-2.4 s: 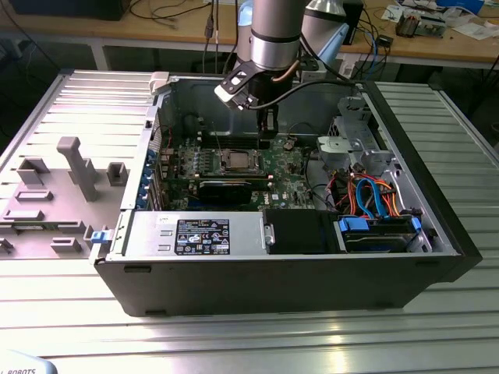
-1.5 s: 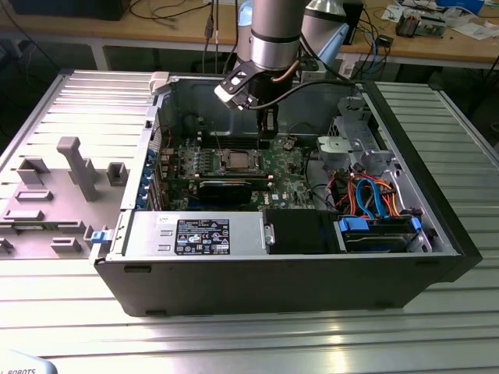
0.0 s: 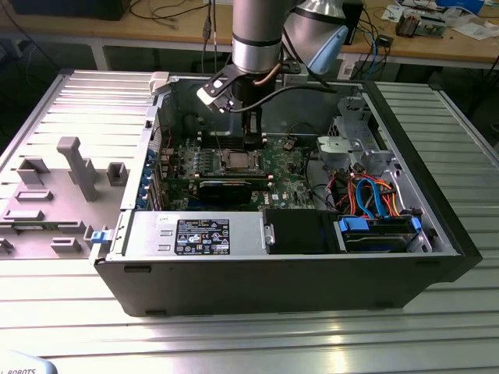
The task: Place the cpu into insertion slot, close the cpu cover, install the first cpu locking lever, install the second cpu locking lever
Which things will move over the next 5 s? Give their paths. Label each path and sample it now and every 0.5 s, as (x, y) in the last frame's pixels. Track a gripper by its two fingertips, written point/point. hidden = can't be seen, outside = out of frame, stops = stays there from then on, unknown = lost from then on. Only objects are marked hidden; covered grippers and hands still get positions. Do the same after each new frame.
metal cpu locking lever: (253, 157) (251, 158) (247, 159) (242, 161) (241, 163) stops
gripper: (249, 150)/(249, 150) (246, 152)/(245, 152) (239, 155)/(239, 154) (231, 156)/(231, 156) (229, 160)/(229, 160) (229, 163)/(229, 163) (229, 160)/(229, 160) (236, 160)/(236, 160) (239, 160)/(239, 160) stops

